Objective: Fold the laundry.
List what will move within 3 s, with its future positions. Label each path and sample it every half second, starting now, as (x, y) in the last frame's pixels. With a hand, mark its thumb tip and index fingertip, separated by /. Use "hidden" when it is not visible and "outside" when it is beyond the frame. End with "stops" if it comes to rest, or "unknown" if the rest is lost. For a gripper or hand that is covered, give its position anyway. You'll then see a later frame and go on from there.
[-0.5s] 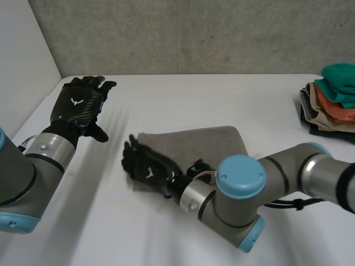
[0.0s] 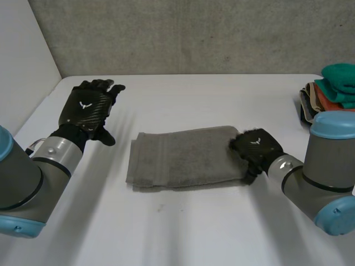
gray towel: (187, 158) (182, 161) (176, 164) (174, 166) (174, 166) (169, 159) (219, 71)
left black robot hand: (113, 143)/(124, 87) (132, 155)/(143, 102) (152, 166)/(161, 116) (161, 147)/(173, 93) (168, 128)/(192, 69) (174, 133)/(205, 73) (168, 103)/(198, 35)
right black robot hand: (246, 182)/(230, 145) (226, 176)/(210, 135) (207, 170)/(190, 125) (204, 173)/(181, 126) (203, 189)/(174, 143) (192, 183)/(169, 149) (224, 94)/(209, 78)

